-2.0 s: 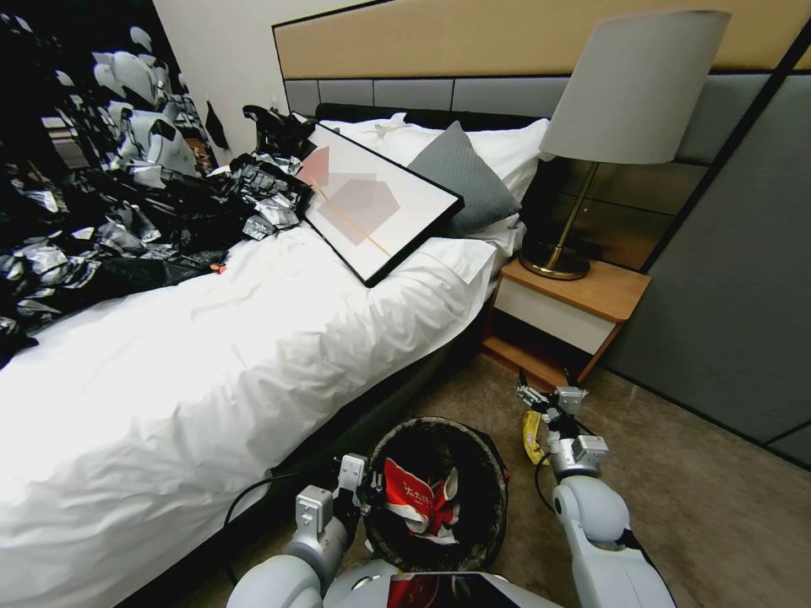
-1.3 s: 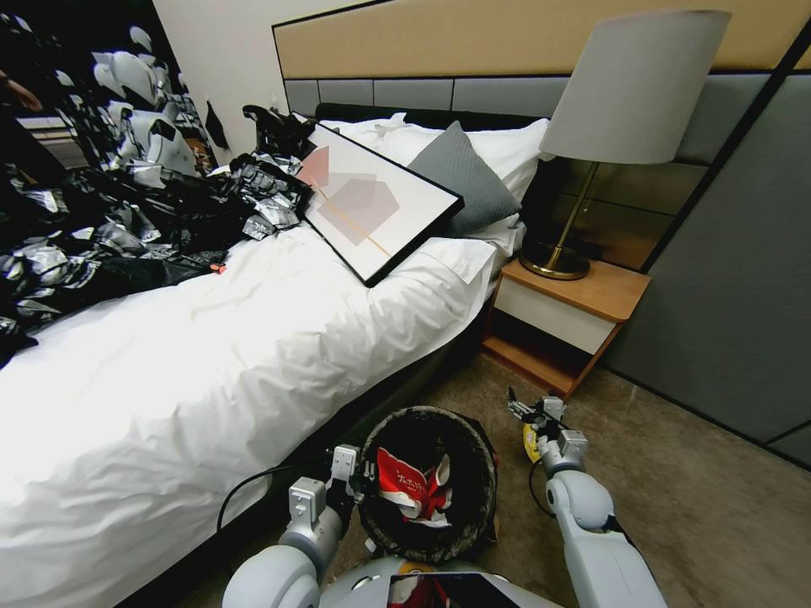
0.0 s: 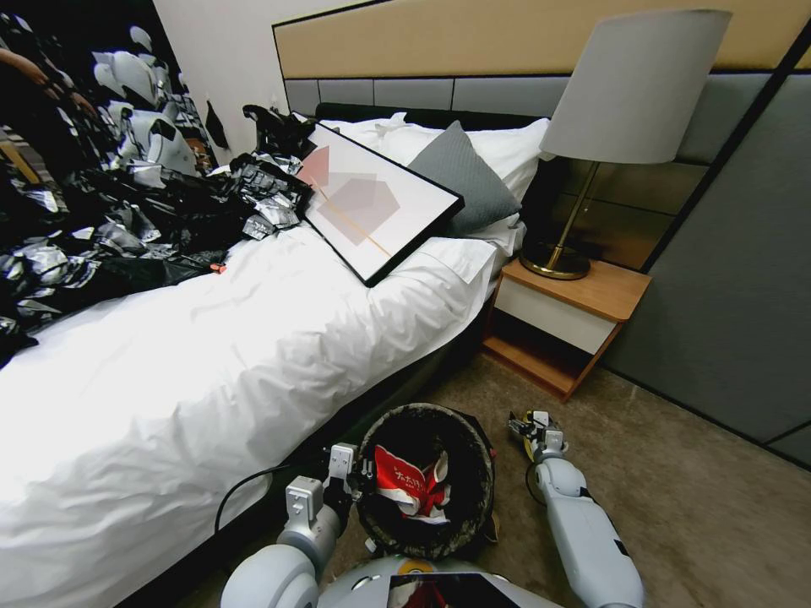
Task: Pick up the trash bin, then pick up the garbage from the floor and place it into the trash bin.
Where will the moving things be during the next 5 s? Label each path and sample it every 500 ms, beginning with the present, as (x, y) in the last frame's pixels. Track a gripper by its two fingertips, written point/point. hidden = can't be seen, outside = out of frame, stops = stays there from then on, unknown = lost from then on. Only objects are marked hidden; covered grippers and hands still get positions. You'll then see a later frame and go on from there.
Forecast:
yellow snack wrapper: (533, 438) (533, 436) (532, 433) (530, 425) (529, 409) (505, 364) (446, 359) (408, 416) (409, 438) (416, 459) (423, 472)
robot's right gripper: (543, 416)/(511, 413) (544, 432)/(513, 429) (535, 436)/(519, 435) (527, 434)/(527, 434) (528, 428)/(528, 428) (503, 350)/(503, 350) (435, 373)/(435, 373) (408, 445)/(407, 445) (413, 464)/(413, 464) (421, 450)/(408, 474) (429, 438)/(403, 484)

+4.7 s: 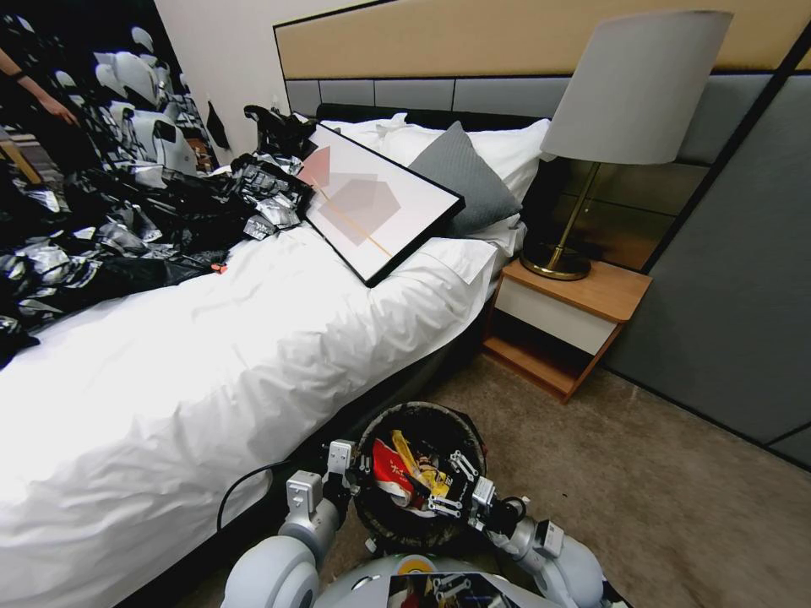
yellow snack wrapper: (421, 467) (424, 475) (425, 477) (423, 473) (421, 469) (421, 469) (423, 470) (426, 470) (426, 470) (423, 470) (416, 448)
brown paper bag: (485, 502) (485, 502) (485, 502) (485, 502) (485, 502) (491, 504) (502, 509) (503, 509) (501, 499) (492, 469) (492, 470)
robot's right gripper: (424, 444)/(405, 477) (429, 436)/(402, 482) (446, 386)/(409, 433) (552, 355)/(501, 367) (550, 372)/(503, 379) (557, 365)/(507, 371) (560, 359)/(510, 366) stops

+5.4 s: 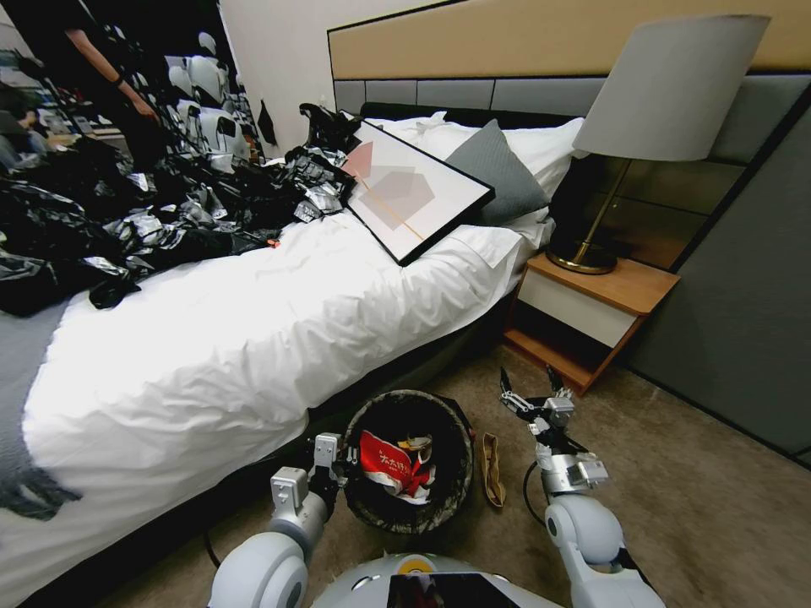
brown paper bag: (492, 470) (492, 470) (492, 470) (492, 470) (493, 468) (494, 461) (498, 451) (507, 409) (474, 373) (380, 417) (381, 432)
robot's right gripper: (544, 370)/(501, 371) (520, 415)/(484, 415) (507, 446)/(474, 447) (504, 466)/(472, 469) (505, 470)/(479, 472) (495, 467)/(487, 467) (497, 463)/(497, 463) (511, 426)/(511, 426) (482, 332)/(482, 333) (384, 429)/(384, 429) (384, 442)/(384, 443)

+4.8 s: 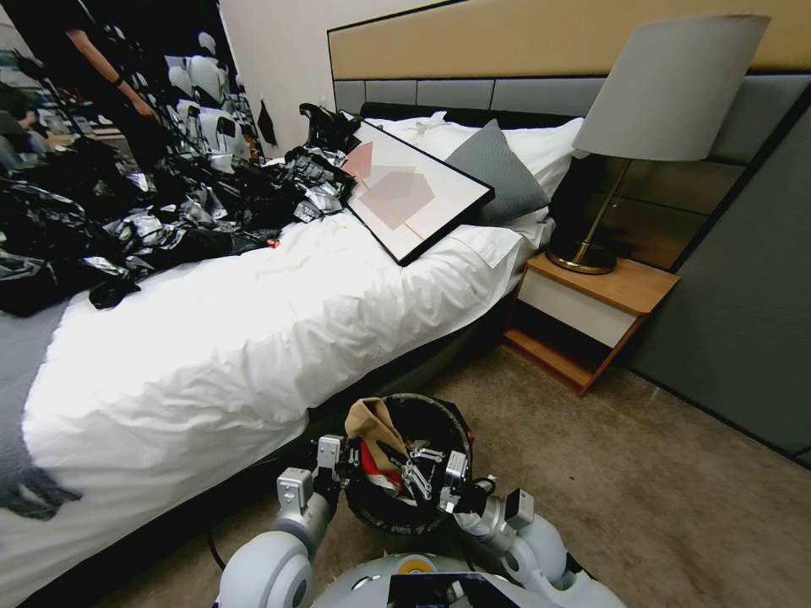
brown paper bag: (376, 433) (388, 429) (397, 423) (404, 438) (401, 452) (402, 458) stops
robot's right gripper: (380, 444)/(380, 445) (391, 437)/(391, 437) (400, 429)/(395, 436) (412, 422)/(392, 449) (420, 431)/(396, 474) (428, 405)/(401, 451) (526, 332)/(477, 347) (553, 373)/(504, 374) (557, 374)/(509, 373) (557, 370)/(509, 370) (557, 364)/(508, 364)

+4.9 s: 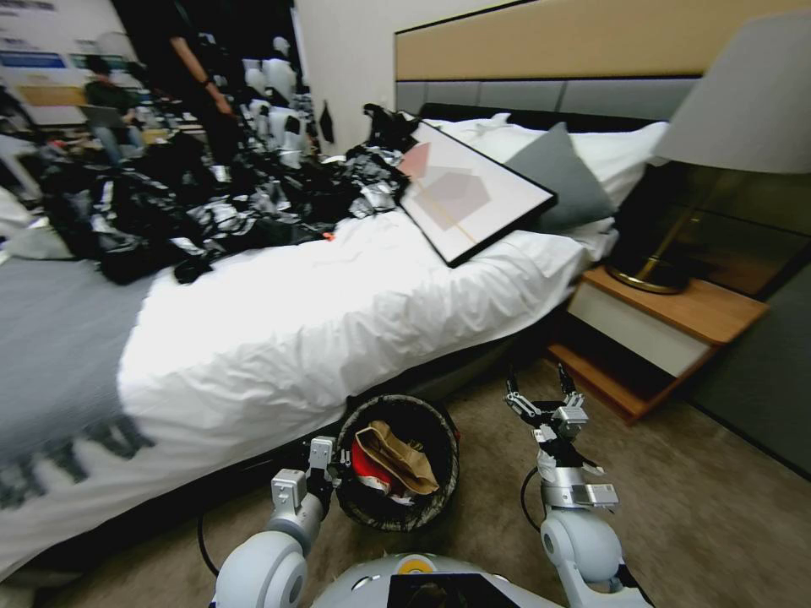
plastic bottle with dark green label: hidden (466, 490) (513, 516) (521, 521) (521, 521) (521, 521) (517, 508) (513, 498) stops
robot's right gripper: (557, 365)/(509, 365) (556, 364)/(508, 364) (556, 363)/(508, 364) (554, 362)/(505, 364) (555, 361)/(505, 364) (560, 361)/(509, 367) (556, 360)/(505, 366) (556, 358)/(504, 365) (549, 358)/(499, 372) (513, 396)/(480, 424) (510, 436)/(489, 469)

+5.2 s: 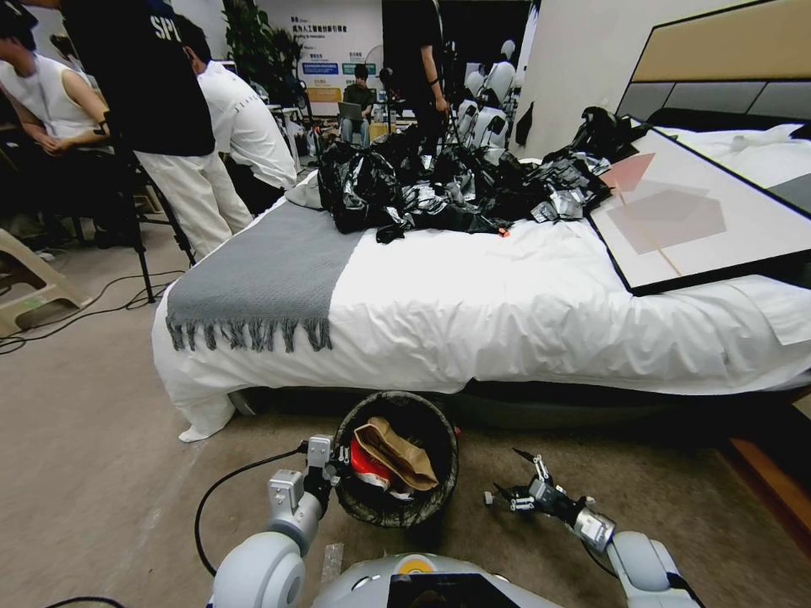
plastic bottle with dark green label: (513, 498) (513, 498) (513, 498) (513, 489) (511, 485) (513, 486) (505, 456) (484, 406) (438, 421) (408, 441) (413, 441)
robot's right gripper: (513, 452)/(495, 486) (516, 472)/(504, 509) (521, 478)/(510, 513) (521, 467)/(508, 498) (510, 469)/(499, 491) (508, 479)/(503, 489) (501, 444)/(494, 452) (477, 387)/(467, 397) (411, 413)/(401, 429) (401, 432)/(392, 448) (409, 430)/(401, 444)

